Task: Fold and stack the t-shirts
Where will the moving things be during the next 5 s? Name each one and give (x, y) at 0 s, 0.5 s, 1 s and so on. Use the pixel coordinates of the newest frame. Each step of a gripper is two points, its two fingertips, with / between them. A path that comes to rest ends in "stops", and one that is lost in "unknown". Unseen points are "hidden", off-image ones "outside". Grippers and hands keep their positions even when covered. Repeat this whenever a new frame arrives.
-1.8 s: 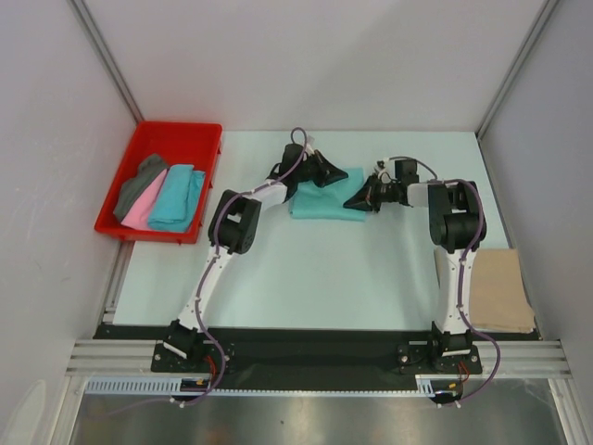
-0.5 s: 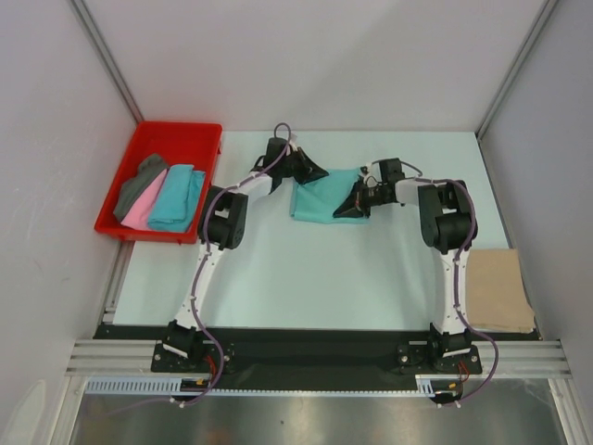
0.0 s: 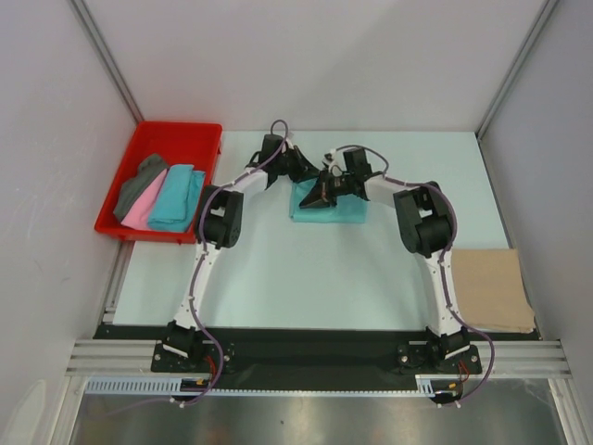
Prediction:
folded teal t-shirt: (329, 197) (337, 191) (338, 190) (338, 190) (338, 190) (338, 190) (338, 190) (339, 184) (340, 178) stops
robot's left gripper: (321, 174)/(321, 174) (311, 162)/(312, 161) (329, 163)/(329, 163) (328, 182)/(328, 182) (315, 156)/(321, 152) (305, 169)/(314, 166) (308, 164)/(311, 163) (307, 161)/(307, 161) (306, 145)/(306, 145) (288, 154)/(297, 150) (332, 168)/(332, 168)
robot's right gripper: (301, 207)/(301, 207) (309, 202)/(310, 203) (344, 166)/(344, 166) (351, 173)/(351, 173) (370, 159)/(375, 165) (371, 169)/(375, 173) (371, 171)/(373, 172) (373, 164)/(373, 164) (371, 151)/(371, 151) (373, 151)/(380, 158) (362, 167)/(362, 167)

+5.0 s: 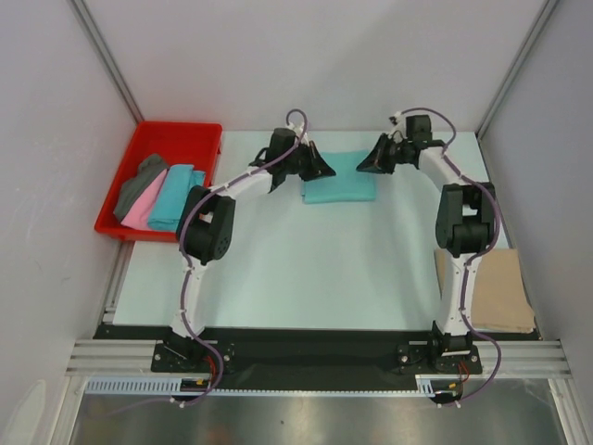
folded teal t-shirt: (339, 177) (339, 179) (339, 179) (337, 179) (337, 179) (337, 179) (337, 184) (333, 208) stops
robot's left gripper: (333, 172)/(333, 172) (322, 192)/(322, 192) (318, 194)/(318, 194) (308, 192)/(319, 191) (344, 212)/(353, 226) (345, 200)/(349, 211) (347, 206)/(347, 206) (325, 234)/(331, 245) (331, 241)/(350, 240) (348, 231)/(352, 216) (336, 248)/(341, 231)
robot's right gripper: (358, 170)/(358, 170) (339, 199)/(339, 199) (359, 199)/(359, 199) (382, 193)/(391, 200) (387, 194)/(398, 202) (387, 189)/(396, 198) (385, 189)/(394, 199) (383, 207)/(392, 218) stops

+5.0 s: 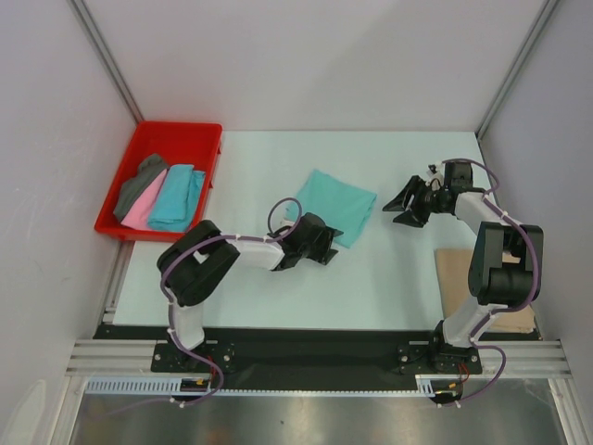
folded teal t-shirt: (333, 208) (333, 208) (333, 204) (331, 203) (328, 203) (329, 206) (349, 216) (397, 230) (429, 242) (451, 242) (464, 245)
robot's left gripper: (336, 249)/(341, 232) (341, 239)/(344, 232) (342, 229)/(342, 229) (340, 222)/(340, 222) (338, 220)/(338, 220) (336, 225)/(336, 224) (324, 249)/(332, 237) (318, 270)/(328, 267) (310, 277)/(319, 274) stops
robot's right gripper: (384, 209)/(394, 219) (383, 209)/(392, 221) (372, 210)/(381, 225) (364, 204)/(374, 221) (350, 202)/(358, 220) (355, 208)/(356, 210) (373, 200)/(373, 200) (431, 220)/(431, 220) (466, 234)/(466, 234) (488, 221)/(488, 221) (506, 222)/(506, 222)

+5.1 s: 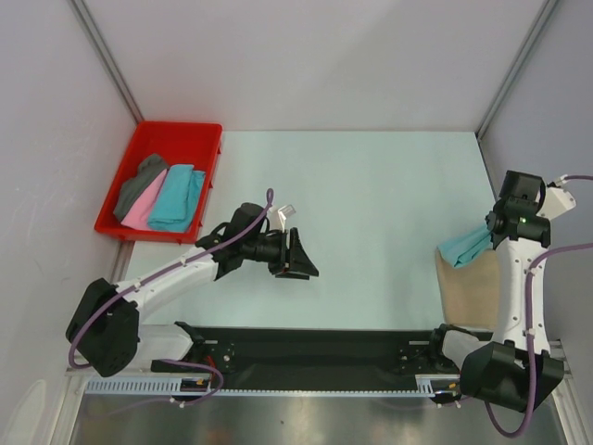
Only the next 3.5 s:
folded teal t-shirt: (467, 247) (471, 257) (476, 267) (482, 277) stops
robot's left gripper: (309, 276)/(318, 273) (310, 276)/(318, 273) (309, 276)/(318, 273) (308, 277)/(316, 274) (306, 278)/(314, 275) (296, 266)/(304, 265) (280, 270)/(288, 270) (271, 281)/(276, 280)
robot's right gripper: (505, 228)/(505, 228) (509, 252)/(509, 252) (507, 274)/(507, 274) (506, 284)/(521, 313) (488, 256)/(499, 271) (404, 219)/(418, 232) (349, 243)/(362, 257) (370, 265)/(377, 282)

